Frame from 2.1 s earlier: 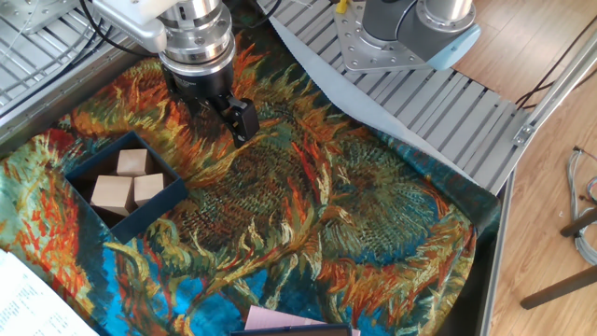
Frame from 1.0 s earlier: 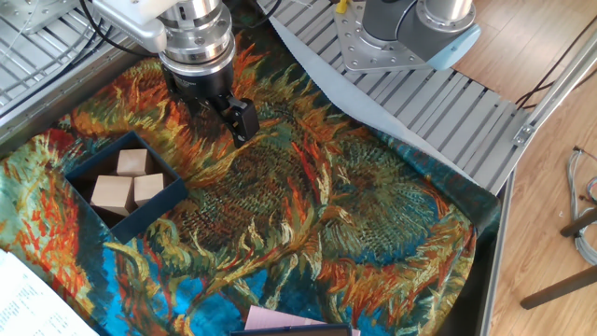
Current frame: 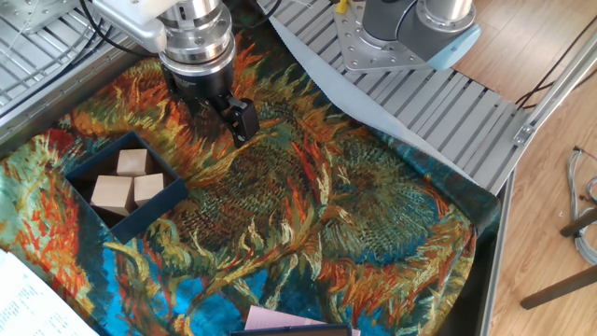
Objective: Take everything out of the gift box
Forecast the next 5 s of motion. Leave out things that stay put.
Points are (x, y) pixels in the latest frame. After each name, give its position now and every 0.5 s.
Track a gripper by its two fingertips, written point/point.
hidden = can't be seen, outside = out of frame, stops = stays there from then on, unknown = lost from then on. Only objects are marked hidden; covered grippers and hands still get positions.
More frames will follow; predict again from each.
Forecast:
gripper: (239, 138)/(198, 111) (220, 133)/(216, 130) (214, 141)/(211, 139) (213, 143)/(210, 142) (212, 143)/(210, 142) (212, 143)/(210, 142) (210, 143)/(208, 141) (210, 143)/(208, 142) (209, 144)/(207, 142) (204, 141)/(202, 140) (191, 135)/(188, 134)

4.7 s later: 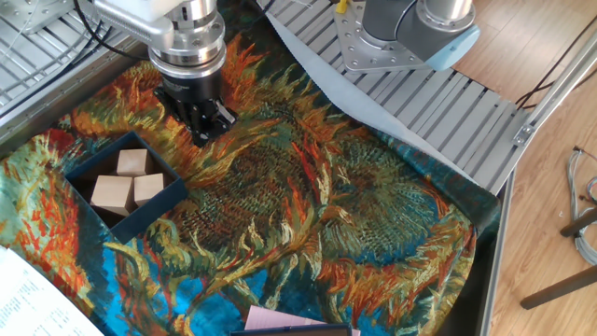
gripper: (202, 140)/(200, 139) (185, 134)/(183, 133) (167, 131)/(165, 130) (167, 133)/(165, 133) (173, 134)/(171, 134) (178, 143)/(177, 143) (185, 139)/(181, 137) (191, 120)/(180, 116) (172, 112)/(152, 109) (154, 117)/(132, 116) (144, 127)/(121, 125)

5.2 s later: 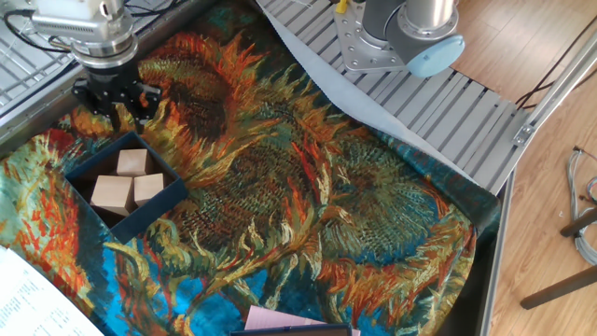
gripper: (143, 130)/(120, 128) (141, 139)/(117, 136) (139, 141)/(113, 137) (135, 144)/(110, 139) (134, 150)/(108, 145) (138, 156)/(108, 151) (142, 158)/(110, 154) (147, 162)/(116, 159) (148, 166)/(117, 164) (147, 169)/(117, 166) (148, 171)/(119, 169)

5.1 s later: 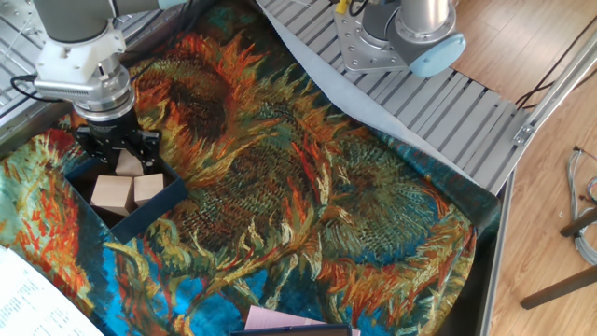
wooden cube: (132, 164) (133, 164) (134, 161) (138, 153) (142, 141) (147, 129) (158, 122) (169, 118) (181, 114) (191, 114) (196, 123)
wooden cube: (113, 195) (113, 195) (116, 192) (119, 187) (123, 182) stops
wooden cube: (149, 190) (150, 190) (152, 189) (155, 186) (159, 184) stops
dark blue gift box: (127, 187) (127, 186) (130, 185) (134, 180) (139, 176) stops
gripper: (149, 172)/(119, 169) (147, 173)/(122, 171) (149, 168)/(125, 166) (151, 158)/(127, 156) (154, 145)/(130, 143) (159, 133)/(135, 130) (170, 123)/(150, 120) (185, 118)/(165, 114) (189, 118)/(168, 113) (198, 118)/(178, 113) (203, 127)/(185, 121)

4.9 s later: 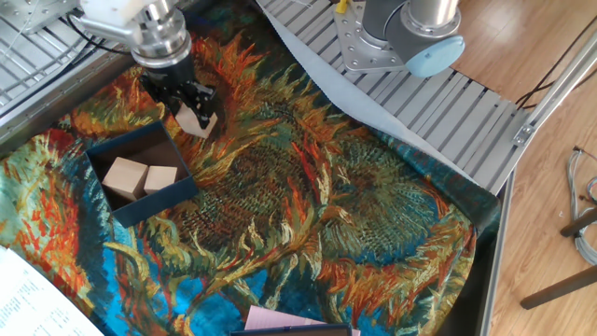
wooden cube: (196, 120) (197, 134) (197, 142) (196, 145) stops
gripper: (203, 126)/(185, 120) (203, 140)/(185, 134) (204, 147)/(183, 140) (205, 149)/(180, 141) (206, 150)/(180, 143) (193, 143)/(166, 136) (176, 141)/(147, 135) (165, 149)/(135, 144) (153, 152)/(120, 148) (150, 159)/(113, 154) (140, 169)/(108, 162)

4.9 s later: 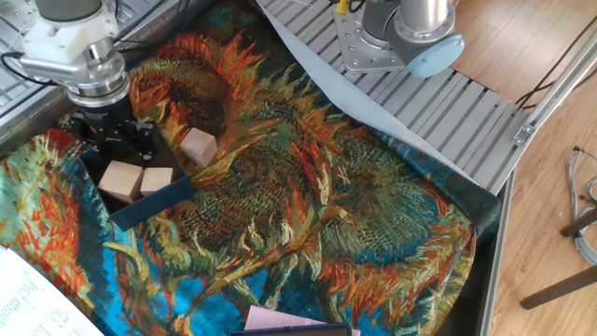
wooden cube: (121, 182) (112, 189) (108, 192) (107, 193) (107, 193) (107, 193) (105, 194) (101, 195) (98, 195) (97, 190) (100, 185)
wooden cube: (157, 183) (148, 189) (145, 192) (144, 192) (144, 192) (144, 192) (142, 193) (138, 193) (136, 194) (138, 193) (143, 191)
dark blue gift box: (137, 176) (129, 183) (124, 186) (123, 187) (123, 187) (123, 187) (121, 187) stops
gripper: (146, 165)/(112, 160) (134, 175)/(103, 165) (128, 180)/(98, 169) (124, 184)/(91, 172) (122, 191)/(86, 178) (126, 198)/(90, 185) (122, 200)/(86, 188) (117, 203)/(82, 191) (115, 206)/(86, 196) (115, 203)/(89, 193) (115, 191)/(90, 182)

